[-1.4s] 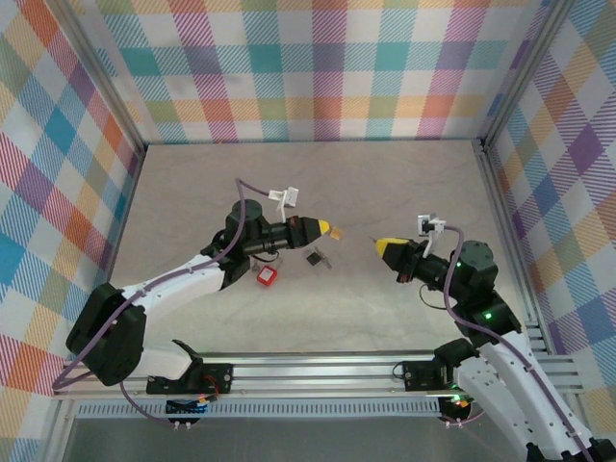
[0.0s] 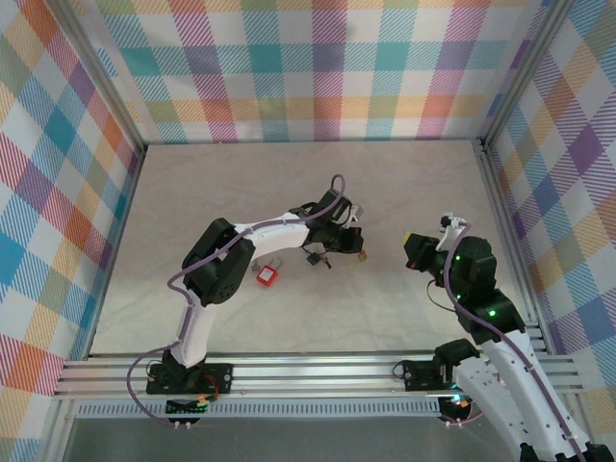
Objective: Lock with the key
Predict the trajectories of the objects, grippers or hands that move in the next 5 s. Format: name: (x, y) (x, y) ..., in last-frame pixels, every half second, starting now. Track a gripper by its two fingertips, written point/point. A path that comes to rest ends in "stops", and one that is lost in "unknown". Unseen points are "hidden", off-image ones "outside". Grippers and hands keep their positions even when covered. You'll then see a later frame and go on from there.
small silver key: (408, 232) (407, 234) (405, 236) (398, 244) (392, 250) hidden (376, 256) (375, 259) stops
robot's left gripper: (361, 249)/(362, 249) (362, 249)/(363, 250) (357, 248)/(366, 250) (346, 216)/(374, 224) (301, 205)/(334, 214) (244, 224)/(279, 230) (232, 227)/(268, 232) (234, 228)/(270, 233) (235, 228)/(272, 233) (236, 228)/(273, 234) (227, 229)/(265, 234)
robot's right gripper: (408, 234)/(408, 234) (407, 236)/(407, 236) (406, 238)/(406, 238) (401, 245)/(401, 245) (392, 255)/(392, 255) (383, 255)/(383, 255) (377, 250)/(377, 250) (374, 253)/(374, 253) (371, 251)/(375, 253) (369, 237)/(391, 245) (388, 213)/(420, 216)

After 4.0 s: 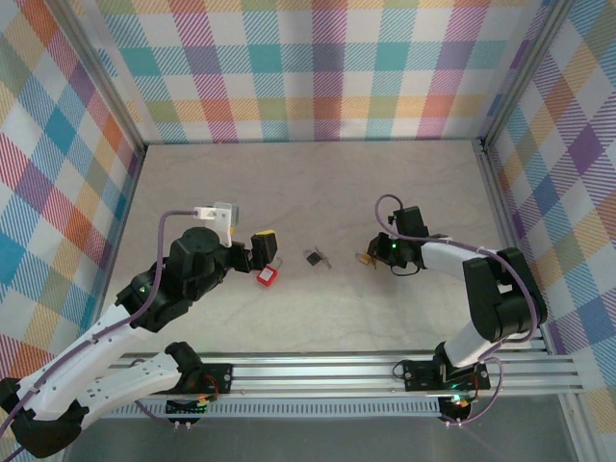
robot's left gripper: (235, 228)/(271, 233) (236, 228)/(273, 234) (227, 229)/(265, 234) (217, 236)/(256, 238) (204, 234)/(244, 232) (193, 233)/(232, 228) (188, 230)/(225, 222) (181, 228)/(217, 220) (191, 229)/(225, 225) stops
robot's right gripper: (371, 251)/(375, 253) (369, 238)/(390, 246) (387, 213)/(419, 216) (401, 217)/(437, 216) (405, 229)/(439, 228) (407, 221)/(440, 221) stops

